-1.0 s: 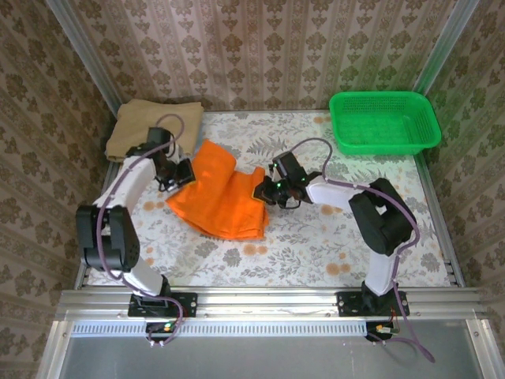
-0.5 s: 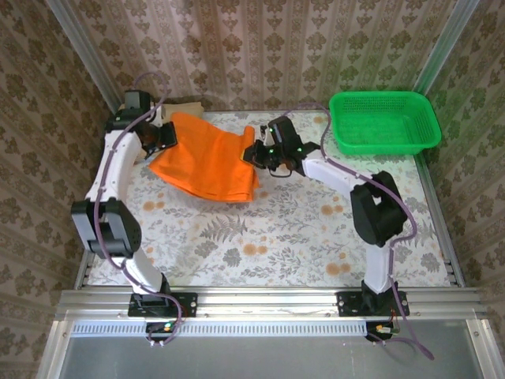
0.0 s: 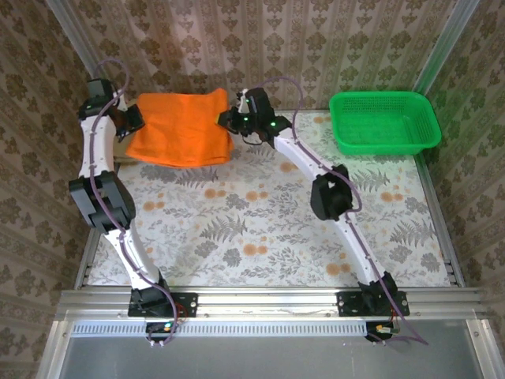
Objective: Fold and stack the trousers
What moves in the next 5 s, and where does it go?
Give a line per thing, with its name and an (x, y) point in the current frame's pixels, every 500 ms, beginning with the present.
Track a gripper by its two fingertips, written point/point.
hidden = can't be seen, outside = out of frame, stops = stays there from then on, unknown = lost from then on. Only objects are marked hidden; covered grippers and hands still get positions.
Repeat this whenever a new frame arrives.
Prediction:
folded orange trousers: (181, 130) (167, 125) (160, 125) (163, 129) stops
robot's left gripper: (140, 124)/(141, 124) (130, 113)/(130, 113) (118, 118)/(119, 118) (105, 115)/(122, 99) (127, 98)/(153, 86) (134, 175)/(166, 170) (150, 191)/(179, 190) (151, 178)/(179, 178) stops
robot's right gripper: (219, 121)/(220, 121) (210, 113)/(215, 117) (221, 127)/(239, 138) (227, 138)/(247, 148) (254, 133)/(281, 135) (317, 174)/(349, 164) (335, 188)/(366, 182) (335, 188)/(362, 186) (336, 175)/(363, 174) stops

